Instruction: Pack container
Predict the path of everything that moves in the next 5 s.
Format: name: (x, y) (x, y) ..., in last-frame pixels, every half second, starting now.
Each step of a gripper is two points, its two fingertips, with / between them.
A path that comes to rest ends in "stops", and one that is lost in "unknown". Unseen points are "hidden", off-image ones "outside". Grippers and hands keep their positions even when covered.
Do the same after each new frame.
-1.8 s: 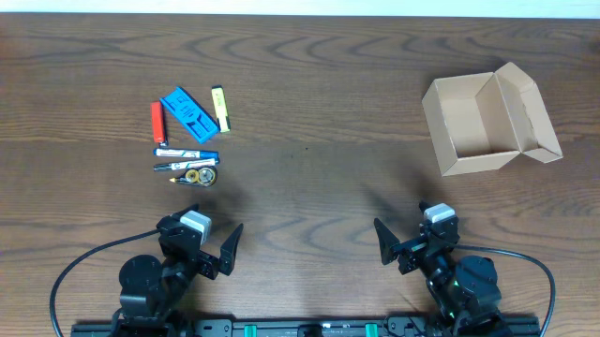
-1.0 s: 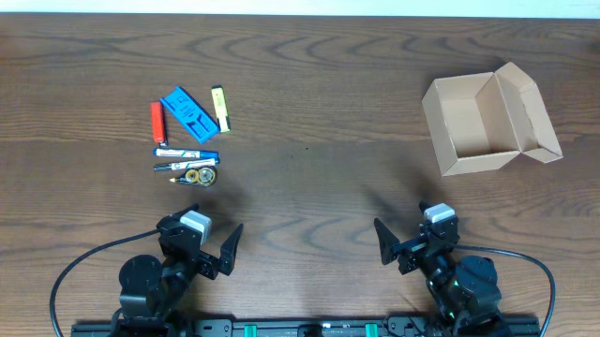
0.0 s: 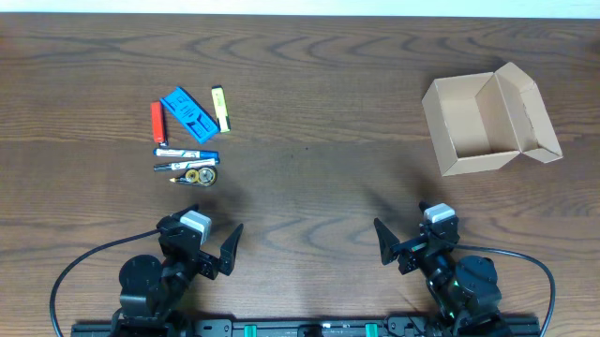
open cardboard box: (491, 121) (491, 121) (491, 121) (491, 121) (491, 121) (491, 121) (491, 121) (464, 111) (418, 95) (372, 79) (344, 90)
robot's right gripper: (376, 221)/(418, 205) (376, 221)/(418, 205) (376, 221)/(418, 205) (382, 217)/(425, 203) (393, 202)/(429, 202) (413, 168)/(455, 176) (434, 114)/(484, 124) (428, 115)/(473, 121) (424, 119)/(424, 119) (340, 127)/(340, 127) (325, 149)/(325, 149)

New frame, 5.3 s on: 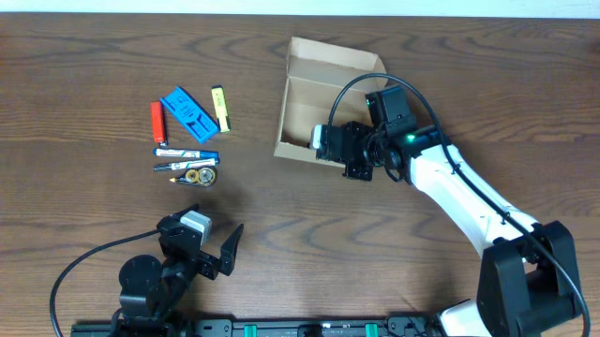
open cardboard box: (330, 103) (324, 110) (311, 121) (308, 130) (308, 130) (308, 130) (313, 126) (320, 120) (319, 122) stops
robot's right gripper: (326, 156)/(326, 156) (323, 165)/(323, 165) (317, 173)/(316, 156) (302, 168)/(314, 117) (337, 143)/(382, 121) (349, 147)/(377, 147) (360, 149)/(364, 149) (361, 151)/(364, 151) (363, 152)/(363, 152) (344, 155)/(377, 155) (376, 160)/(416, 155)

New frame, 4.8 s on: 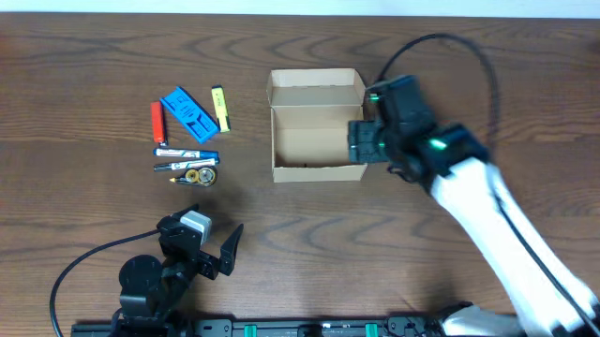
robot's left gripper: (200, 205)/(241, 225) (200, 205)/(241, 225) (200, 205)/(241, 225) (200, 206)/(241, 225) (204, 209)/(244, 227) (174, 174)/(222, 181) (193, 134)/(236, 130) (175, 122)/(215, 104) (176, 115)/(209, 89) (179, 128)/(208, 101) (182, 131)/(209, 106)
robot's right gripper: (351, 137)/(388, 136) (407, 209)/(450, 199) (425, 271)/(479, 249) (425, 277)/(479, 255) stops

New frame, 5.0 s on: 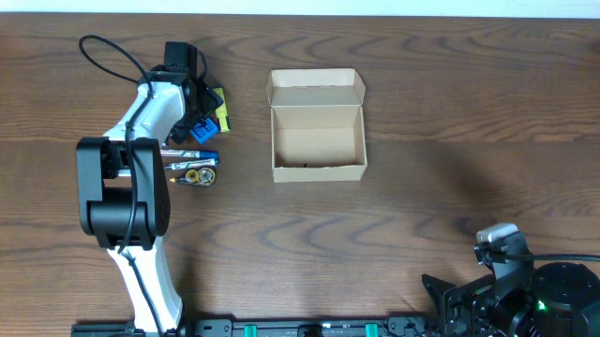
blue plastic eraser block: (189, 115) (189, 115) (189, 115) (229, 120) (297, 127) (329, 143) (332, 147) (323, 146) (320, 145) (319, 145) (312, 155)
robot's left gripper: (182, 131)/(209, 106) (185, 129)/(204, 112) (187, 129)/(202, 116) (180, 97)/(199, 87) (274, 109)/(288, 128) (316, 134)/(313, 157) (321, 133)/(318, 154) (309, 134)/(306, 154) (308, 134)/(307, 154) stops

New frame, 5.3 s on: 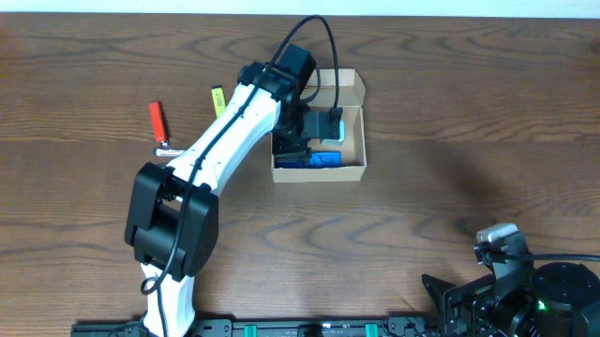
red stapler: (158, 124) hidden (158, 124) (158, 124) (158, 124) (158, 124) (158, 125) (182, 101) (268, 90) (315, 131) hidden
robot's left gripper: (305, 134)/(305, 159) (239, 54)/(262, 81) (124, 74)/(160, 80) (138, 108)/(170, 108) (146, 124)/(175, 124) (149, 125)/(175, 124) (158, 128)/(166, 127) (165, 97)/(172, 98) (280, 93)/(283, 100) (313, 130)/(313, 137) (305, 127)/(304, 133)

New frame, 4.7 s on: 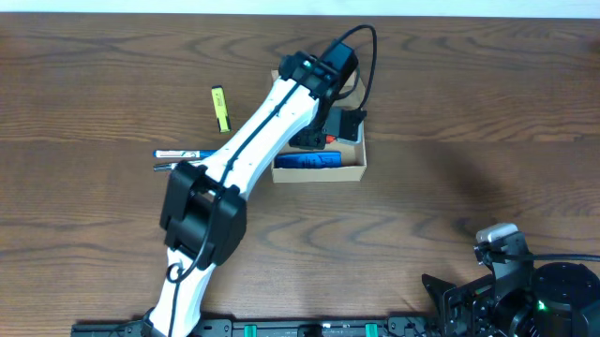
robot's left gripper: (308, 132)/(307, 138) (303, 123)/(302, 130) (299, 116)/(298, 133) (296, 113)/(298, 129) (193, 70)/(214, 83) (173, 106)/(189, 108) (183, 106)/(202, 108) (200, 98)/(227, 102) (206, 110)/(233, 112) (209, 116)/(234, 118) (218, 120)/(224, 120)

